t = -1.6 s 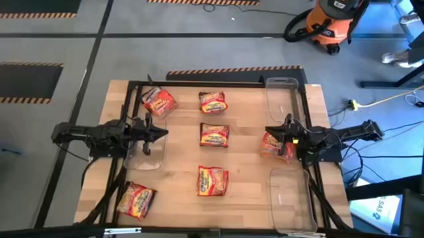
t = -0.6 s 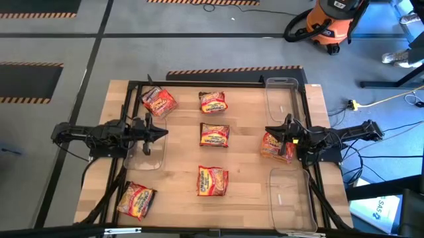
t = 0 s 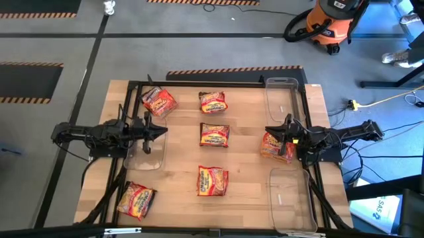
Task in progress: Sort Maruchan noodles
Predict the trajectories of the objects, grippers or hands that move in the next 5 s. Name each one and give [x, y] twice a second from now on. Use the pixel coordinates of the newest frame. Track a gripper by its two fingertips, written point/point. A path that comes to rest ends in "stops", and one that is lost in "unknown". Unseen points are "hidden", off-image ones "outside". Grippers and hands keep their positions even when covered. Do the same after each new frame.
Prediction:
yellow and red Maruchan packet: [215, 135] [215, 135] [215, 135] [215, 135] [215, 135] [215, 135] [215, 135] [215, 135] [215, 134] [215, 128] [216, 126]
robot's left gripper: [168, 130]/[168, 130] [162, 118]/[162, 119] [170, 116]/[170, 117] [188, 115]/[188, 116] [208, 130]/[208, 131] [218, 130]/[218, 135] [220, 135]/[220, 144] [216, 141]/[215, 149] [214, 137]/[213, 144] [212, 131]/[212, 137] [213, 132]/[213, 133]

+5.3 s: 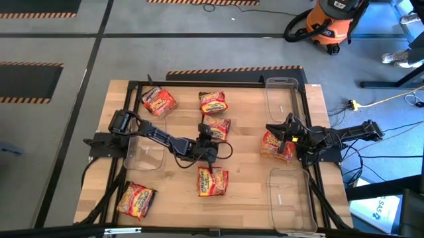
yellow and red Maruchan packet: [217, 128] [219, 128] [222, 121] [224, 114] [225, 104] [227, 108] [228, 122] [229, 122] [230, 123] [235, 119] [236, 119]
robot's left gripper: [213, 134]/[213, 135] [216, 132]/[216, 132] [211, 130]/[211, 130] [216, 124]/[216, 124] [219, 109]/[219, 109] [221, 114]/[221, 115] [222, 123]/[222, 124] [222, 125]/[222, 125] [222, 125]/[222, 126] [213, 118]/[214, 124] [213, 114]/[213, 121]
robot's right gripper: [266, 127]/[266, 126] [266, 128]/[266, 127] [266, 127]/[266, 124] [255, 128]/[259, 118] [241, 128]/[245, 118] [233, 124]/[236, 114] [239, 131]/[236, 121] [238, 127]/[235, 117] [233, 130]/[231, 124] [235, 124]/[235, 122] [239, 117]/[239, 114]

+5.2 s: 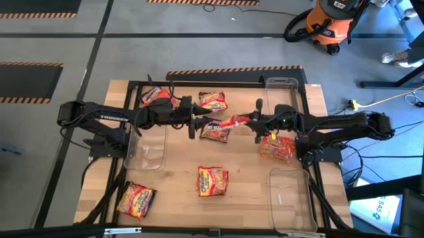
yellow and red Maruchan packet: [235, 122] [235, 125] [231, 126] [224, 126] [223, 126] [222, 125] [221, 119] [217, 116] [212, 118] [176, 114] [150, 116]
robot's left gripper: [212, 112]/[213, 119] [214, 118]/[216, 122] [220, 122]/[220, 124] [221, 121]/[220, 123] [221, 123]/[219, 125] [220, 122]/[219, 124] [219, 116]/[218, 117] [217, 116]/[215, 120] [210, 118]/[210, 121] [175, 113]/[175, 117] [152, 120]/[152, 124]
robot's right gripper: [238, 121]/[238, 119] [238, 123]/[238, 122] [234, 125]/[234, 124] [226, 124]/[226, 123] [226, 124]/[226, 123] [226, 124]/[227, 122] [231, 120]/[234, 114] [240, 131]/[243, 121] [245, 149]/[246, 138] stops

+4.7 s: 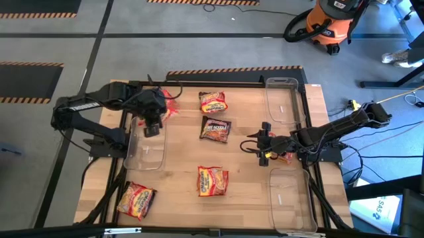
yellow and red Maruchan packet: [158, 112] [145, 118] [146, 121] [151, 122] [156, 122] stops
robot's left gripper: [159, 116]/[159, 120] [151, 124]/[151, 128] [151, 128]/[150, 132] [158, 127]/[157, 130] [160, 126]/[159, 129] [161, 124]/[160, 128] [160, 117]/[158, 123] [161, 116]/[160, 121] [181, 125]/[182, 130] [192, 151]/[194, 156] [191, 172]/[193, 176]
robot's right gripper: [246, 148]/[247, 138] [246, 147]/[247, 137] [246, 147]/[247, 137] [246, 147]/[247, 137] [245, 147]/[246, 137] [245, 148]/[246, 138] [245, 148]/[246, 138] [245, 148]/[246, 138] [245, 152]/[245, 141] [241, 167]/[240, 157] [233, 183]/[231, 173]

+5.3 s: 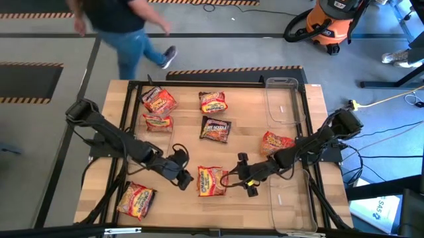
yellow and red Maruchan packet: [213, 181] [213, 181] [213, 181] [212, 179] [212, 176] [212, 173] [212, 172] [211, 171] [210, 172] [212, 175] [214, 181]
robot's left gripper: [190, 176]/[193, 179] [194, 177]/[200, 182] [201, 181]/[207, 186] [205, 177]/[211, 181] [209, 173]/[214, 176] [210, 169]/[216, 172] [211, 167]/[217, 169] [208, 167]/[215, 170] [209, 169]/[213, 171] [211, 171]/[213, 173] [215, 177]/[215, 178]
robot's right gripper: [232, 184]/[230, 174] [230, 184]/[227, 174] [226, 184]/[224, 173] [223, 185]/[221, 175] [218, 181]/[218, 171] [218, 178]/[218, 168] [218, 177]/[218, 166] [216, 178]/[216, 167] [215, 178]/[215, 167] [222, 174]/[222, 164] [234, 177]/[232, 166]

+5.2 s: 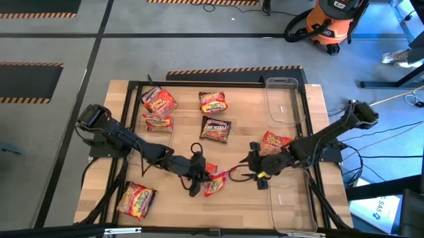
yellow and red Maruchan packet: [215, 183] [216, 183] [216, 183] [217, 180] [218, 176] [218, 173] [218, 170] [218, 167] [218, 165] [214, 163] [208, 159]
robot's left gripper: [214, 179]/[214, 180] [213, 182]/[212, 182] [213, 180]/[213, 181] [214, 179]/[214, 180] [215, 170]/[215, 178] [216, 166]/[217, 176] [216, 165]/[217, 176] [217, 164]/[217, 174] [217, 163]/[218, 172] [216, 166]/[216, 170] [192, 155]/[192, 159]
robot's right gripper: [242, 175]/[240, 164] [234, 179]/[232, 168] [227, 187]/[223, 174] [223, 185]/[221, 179] [225, 181]/[223, 176] [228, 175]/[227, 169] [221, 171]/[221, 166] [220, 170]/[219, 165] [220, 170]/[219, 164] [220, 173]/[219, 162] [233, 173]/[232, 159]

